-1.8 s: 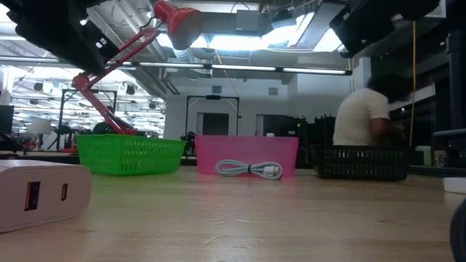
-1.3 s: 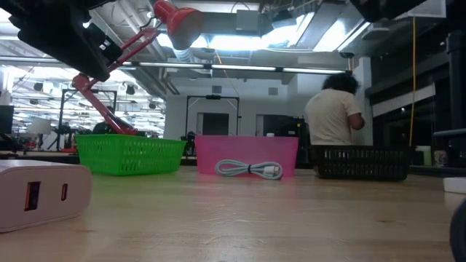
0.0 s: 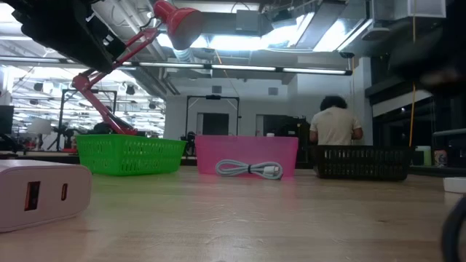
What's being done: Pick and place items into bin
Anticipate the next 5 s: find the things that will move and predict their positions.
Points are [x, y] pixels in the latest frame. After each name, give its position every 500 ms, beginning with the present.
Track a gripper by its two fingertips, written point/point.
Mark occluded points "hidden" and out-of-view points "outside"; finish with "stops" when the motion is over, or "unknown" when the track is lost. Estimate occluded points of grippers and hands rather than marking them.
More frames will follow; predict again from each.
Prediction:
black coiled cable: [457, 231] [449, 216] [417, 131] [353, 33] [347, 32] [342, 38] [340, 45] [347, 60] [359, 83] [361, 102] [356, 123]
robot's left gripper: [109, 69]/[109, 69] [109, 69]/[109, 69] [109, 69]/[109, 69] [109, 69]/[109, 69] [111, 67]/[111, 67] [123, 67]/[123, 66] [129, 67]/[129, 67] [129, 67]/[129, 67] [141, 68]/[141, 68] [147, 67]/[147, 67] [147, 67]/[147, 67]
robot's right gripper: outside outside outside [395, 74]/[393, 74] [352, 49]/[351, 50] [340, 41]/[339, 42] [322, 59]/[321, 59] [344, 77]/[344, 77] [358, 100]/[358, 100] [363, 112]/[363, 112] [364, 136]/[364, 136]

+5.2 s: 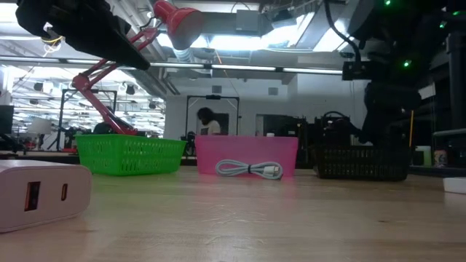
black coiled cable: [354, 132] [355, 151] [360, 166] stops
flat white box: [456, 185] [456, 185] [456, 185] [456, 185] [456, 185] [456, 185] [456, 185] [451, 185] [430, 187] [419, 188] [412, 188]
robot's left gripper: [147, 67]/[147, 67] [147, 67]/[147, 67] [146, 67]/[146, 67] [146, 66]/[146, 66] [151, 52]/[151, 52] [155, 42]/[155, 42] [160, 25]/[159, 25] [159, 23]/[159, 23] [159, 21]/[159, 20] [172, 5]/[172, 5] [249, 32]/[248, 32]
robot's right gripper: [360, 143]/[360, 143] [357, 146]/[358, 144] [352, 135]/[353, 133] [361, 93]/[361, 93] [398, 86]/[398, 86] outside outside outside outside [457, 186]/[457, 186] outside

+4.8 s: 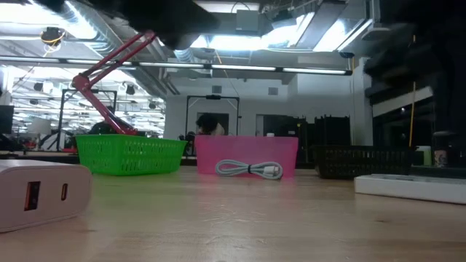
flat white box: [412, 188] [412, 188] [412, 188] [411, 183] [414, 178] [417, 178] [415, 177] [413, 176] [409, 174] [404, 169] [400, 159]
robot's left gripper: [217, 24]/[217, 24] [268, 59]/[268, 59] [269, 67]/[269, 67] [269, 67]/[269, 67] [269, 67]/[269, 67] [295, 77]/[296, 73] [337, 113]/[344, 95] [338, 157]/[349, 141] [340, 159]/[351, 144] [342, 157]/[353, 142] [354, 145]/[356, 142]
robot's right gripper: [460, 141]/[460, 141] outside outside outside outside outside outside outside outside outside outside

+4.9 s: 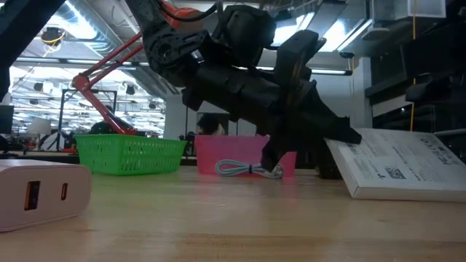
flat white box: [400, 164] [397, 137] [346, 76] [310, 81] [278, 97] [251, 107] [247, 125] [240, 131] [232, 137] [233, 138] hidden
robot's left gripper: [354, 147]/[357, 141] [351, 121]/[352, 118] [309, 54]/[310, 52] [285, 56]/[285, 54] [265, 77]/[265, 76] [238, 90]/[239, 89] [237, 112]/[238, 111] [235, 114]/[237, 112] [232, 106]/[236, 105] [222, 108]/[223, 106] [218, 123]/[218, 123]
robot's right gripper: outside outside [452, 96]/[452, 96] [420, 133]/[420, 133] [407, 146]/[407, 146] [395, 149]/[395, 149] [377, 149]/[377, 149] [370, 149]/[370, 149] [369, 147]/[369, 147] [368, 145]/[368, 145] [358, 143]/[358, 143]

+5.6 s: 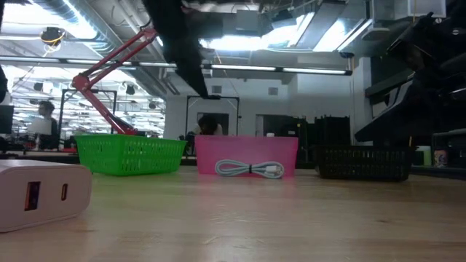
red coiled cable: hidden hidden hidden hidden hidden hidden hidden hidden [34, 111] [71, 38] [118, 19]
robot's left gripper: [206, 98]/[206, 98] [152, 67]/[152, 67] [48, 60]/[48, 60] outside outside outside outside outside outside [84, 34]/[83, 33] [151, 2]/[150, 2]
robot's right gripper: [355, 143]/[355, 143] [355, 144]/[355, 144] [329, 126]/[329, 126] [310, 102]/[310, 102] [302, 106]/[302, 106] [299, 105]/[299, 105] [298, 104]/[298, 104] [298, 104]/[298, 104] [298, 104]/[298, 104] [298, 104]/[298, 104] [286, 75]/[286, 75]

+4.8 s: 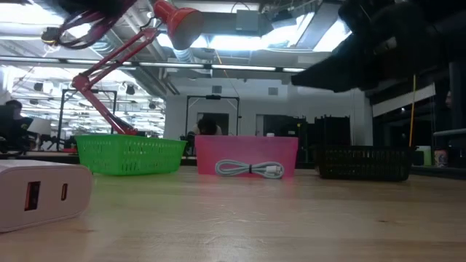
red coiled cable: [93, 19] [154, 18] [195, 25] [226, 30] [248, 33] [261, 37] [269, 41] [277, 45] [314, 68] [338, 98] [348, 115]
robot's left gripper: [118, 13]/[118, 12] outside [212, 8]/[211, 7] [234, 19]/[234, 18] [259, 32]/[259, 31] [262, 31]/[261, 31] [259, 42]/[258, 39] [231, 31]/[228, 28] [217, 37]/[217, 37] [213, 47]/[212, 47] [211, 51]/[211, 51]
robot's right gripper: [291, 86]/[291, 86] [288, 58]/[285, 63] [275, 12]/[269, 27] outside/[254, 12] outside/[250, 11] [254, 7]/[252, 12] [253, 14]/[253, 14] [262, 35]/[262, 35] [305, 67]/[305, 67] [330, 98]/[330, 98] [337, 125]/[337, 125]

